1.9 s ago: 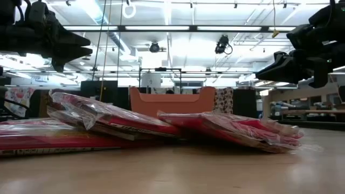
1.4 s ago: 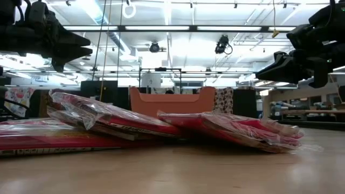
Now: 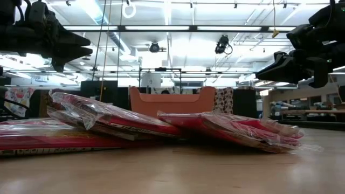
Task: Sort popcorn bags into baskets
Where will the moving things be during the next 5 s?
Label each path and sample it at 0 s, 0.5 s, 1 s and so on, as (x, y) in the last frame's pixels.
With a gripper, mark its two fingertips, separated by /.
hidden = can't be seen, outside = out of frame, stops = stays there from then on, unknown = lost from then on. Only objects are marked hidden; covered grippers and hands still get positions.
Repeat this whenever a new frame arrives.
robot's left gripper: (93, 51)/(92, 43) (93, 40)/(92, 29) (93, 41)/(92, 29) (91, 38)/(90, 25) (88, 10)/outside outside (125, 12)/outside (107, 28)/(107, 8) (124, 43)/(124, 24) (161, 50)/(159, 38) (103, 64)/(108, 43)
robot's right gripper: (257, 77)/(255, 75) (257, 77)/(255, 76) (254, 72)/(253, 71) (257, 20)/(256, 25) (268, 3)/(265, 10) (264, 0)/(262, 7) (259, 1)/(256, 7) (237, 4)/(237, 11) outside/(236, 6) (243, 8)/(243, 14) (245, 8)/(246, 13)

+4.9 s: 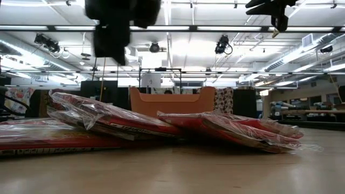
red popcorn bag: (119, 114) (119, 114) (119, 114) (119, 114) (119, 114) (119, 114) (121, 115) (123, 115) (125, 118) (131, 126) (136, 114)
red popcorn bag: (107, 125) (107, 125) (107, 125) (107, 125) (107, 125) (107, 125) (110, 126) (112, 127) (114, 129) (117, 131) (120, 130)
red popcorn bag: (232, 131) (232, 131) (232, 131) (232, 131) (232, 131) (232, 131) (233, 131) (235, 131) (236, 131) (238, 131) (241, 130)
robot's left gripper: (119, 62)/(122, 41) (80, 78)/(87, 57) (86, 64)/(91, 42) (81, 56)/(92, 30) (55, 75)/(62, 54) (60, 95)/(77, 71) (66, 107)/(90, 73) (70, 100)/(89, 74) (69, 108)/(88, 83) (74, 127)/(89, 109) (90, 106)/(91, 104)

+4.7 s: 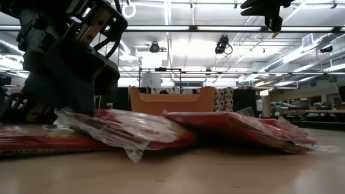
red popcorn bag: (135, 129) (137, 103) (143, 71) (169, 40) (169, 54) (162, 79) hidden hidden hidden hidden hidden
red popcorn bag: (240, 131) (243, 130) (244, 140) stops
robot's left gripper: (82, 120)/(85, 116) (104, 81)/(105, 80) (112, 37)/(113, 36) (155, 3)/(155, 2) (160, 43)/(160, 42) (164, 66)/(165, 64) (169, 55)/(173, 43) (166, 44)/(170, 34) (89, 52)/(89, 38) (42, 89)/(40, 84) (72, 108)/(73, 107)
robot's right gripper: (240, 8)/(241, 14) (240, 8)/(241, 14) (240, 8)/(241, 14) (238, 10)/(238, 15) (235, 8)/(236, 14) stops

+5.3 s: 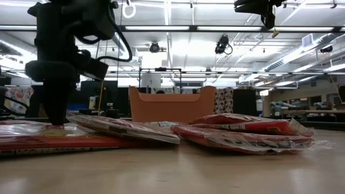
red popcorn bag: (36, 127) (34, 125) (42, 93) (93, 69) (154, 49) hidden hidden hidden hidden hidden hidden
robot's left gripper: (59, 126)/(57, 128) (52, 131)/(52, 131) (53, 88)/(53, 88) (117, 38)/(117, 38) (158, 36)/(158, 36) (174, 68)/(174, 68) (170, 80)/(174, 80) (181, 39)/(182, 26) (137, 16)/outside outside (61, 2)/outside
robot's right gripper: (234, 6)/(235, 11) (234, 5)/(235, 11) (234, 5)/(235, 11) (234, 5)/(235, 10) (234, 5)/(234, 11) (232, 3)/(232, 9) (231, 1)/(232, 7) (232, 1)/(232, 7) (230, 10)/(231, 16) (214, 20)/(215, 26) outside/(209, 4)

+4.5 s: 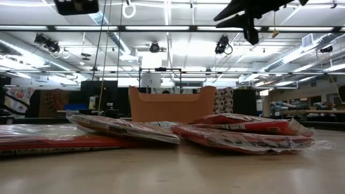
red popcorn bag: (124, 129) (124, 129) (124, 129) (124, 129) (124, 129) (124, 129) (128, 130) (146, 133) (151, 133) (154, 105) (160, 60)
red popcorn bag: (60, 140) (60, 140) (60, 140) (60, 140) (60, 140) (60, 140) (62, 139) (68, 139) stops
red popcorn bag: (244, 140) (244, 140) (244, 140) (244, 140) (244, 140) (244, 140) (244, 139) (245, 139) (246, 138) (247, 139) (252, 141)
robot's left gripper: outside (61, 2)/outside (94, 64)/(106, 51) (128, 63)/(144, 48) (94, 104)/(103, 95) (105, 116)/(121, 103) (107, 132)/(131, 114) (125, 137)/(146, 119) (129, 134)/(140, 124) (131, 117)/(133, 115) (148, 62)/(150, 60)
robot's right gripper: (214, 20)/(215, 26) outside/(209, 4) outside (250, 21)/(248, 28) (259, 28)/(257, 35) (249, 23)/(247, 30) (244, 38)/(241, 44) (235, 95)/(233, 98) (221, 115)/(220, 116) (240, 96)/(238, 99) (237, 47)/(236, 51)

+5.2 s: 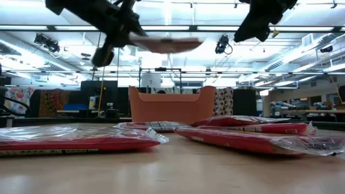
red popcorn bag: (166, 44) (175, 52) (168, 64) (161, 76) (157, 84) hidden hidden hidden hidden hidden hidden
robot's left gripper: (156, 48)/(157, 46) (160, 52)/(161, 50) (151, 70)/(152, 68) (154, 75)/(156, 73) (147, 76)/(155, 71) (161, 57)/(167, 50) (170, 54)/(174, 45) (165, 40)/(171, 30) (160, 57)/(169, 45) (163, 71)/(170, 66) (151, 97)/(157, 95)
robot's right gripper: (235, 37)/(235, 41) (229, 38)/(230, 41) (221, 29)/(223, 33) (220, 28)/(222, 32) (221, 23)/(223, 28) (225, 24)/(227, 29) (223, 37)/(225, 41) (225, 39)/(226, 44) (224, 41)/(225, 45) (223, 39)/(224, 43) (228, 37)/(228, 42)

